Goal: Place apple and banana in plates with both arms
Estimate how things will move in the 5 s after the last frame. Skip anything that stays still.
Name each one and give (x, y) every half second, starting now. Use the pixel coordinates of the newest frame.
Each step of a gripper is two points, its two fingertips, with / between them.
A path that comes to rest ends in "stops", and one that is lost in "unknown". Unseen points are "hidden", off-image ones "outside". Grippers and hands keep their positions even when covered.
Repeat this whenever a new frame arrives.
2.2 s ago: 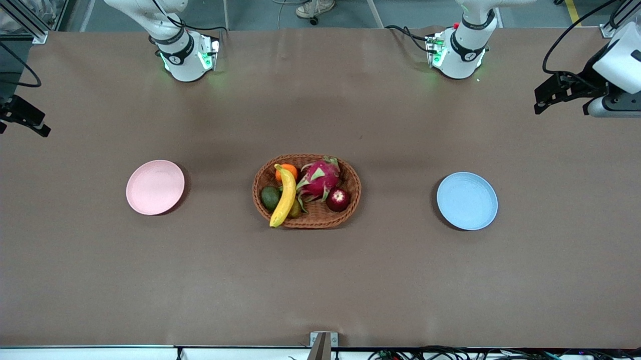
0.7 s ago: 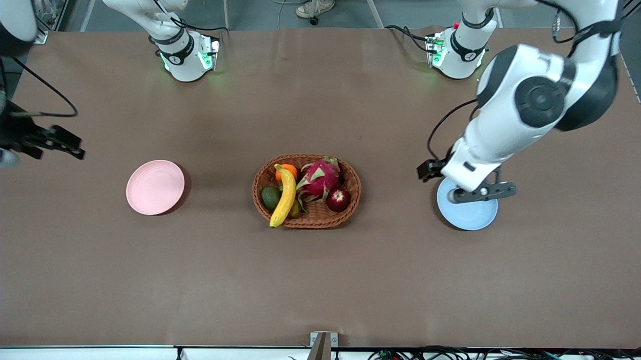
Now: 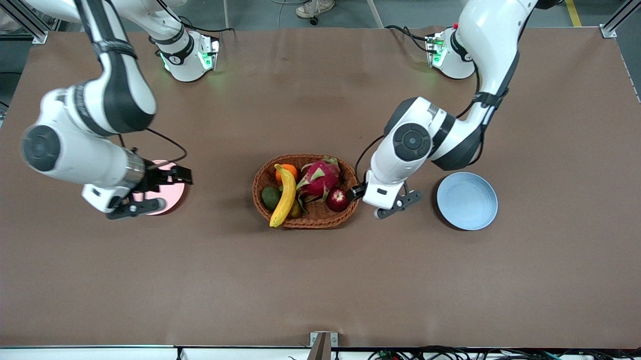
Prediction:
red apple: (339, 200) (339, 200) (339, 200) (339, 200) (339, 200) (346, 199) (390, 207) (421, 210) (444, 209) (466, 209) (466, 210)
robot's left gripper: (354, 198)/(380, 185) (332, 202)/(355, 187) (325, 203)/(346, 188) (327, 203)/(345, 190) (327, 204)/(343, 192) (333, 200)/(350, 188) (381, 211)/(400, 198) (429, 215)/(448, 203) (459, 211)/(477, 202) stops
robot's right gripper: (159, 188)/(189, 181) (224, 197)/(252, 188) (246, 202)/(269, 197) (263, 201)/(283, 196) (270, 202)/(290, 197) (273, 202)/(291, 198) (277, 200)/(295, 196) (281, 199)/(297, 195) stops

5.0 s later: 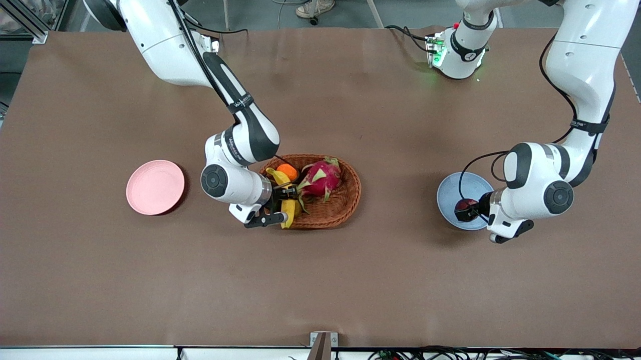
yellow banana: (284, 197) (284, 199) (243, 202) (156, 203) (145, 195) (135, 187) (141, 186) (147, 187) stops
robot's left gripper: (458, 214)/(479, 203) (468, 211)/(494, 200) (489, 197)/(520, 186) (516, 169)/(553, 160) (539, 134)/(583, 132) (527, 108)/(570, 107) (528, 108)/(570, 106) (528, 108)/(570, 106) (527, 110)/(569, 109) (528, 113)/(571, 111) (528, 119)/(570, 117)
robot's right gripper: (284, 198)/(295, 196) (286, 201)/(297, 198) (251, 204)/(263, 202) (152, 200)/(165, 201) (127, 186)/(139, 188) (135, 181)/(146, 183) (140, 180)/(152, 182) (144, 181)/(159, 183) (114, 181)/(144, 186) (58, 179)/(93, 186) (21, 174)/(59, 182)

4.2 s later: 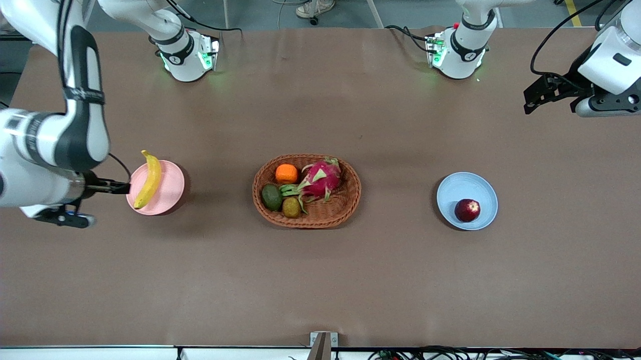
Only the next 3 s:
robot's right gripper: (95, 181)/(127, 187) (37, 176)/(74, 183) (22, 176)/(60, 182) outside/(33, 167) (5, 153)/(44, 158) (11, 140)/(50, 144) (11, 138)/(50, 142)

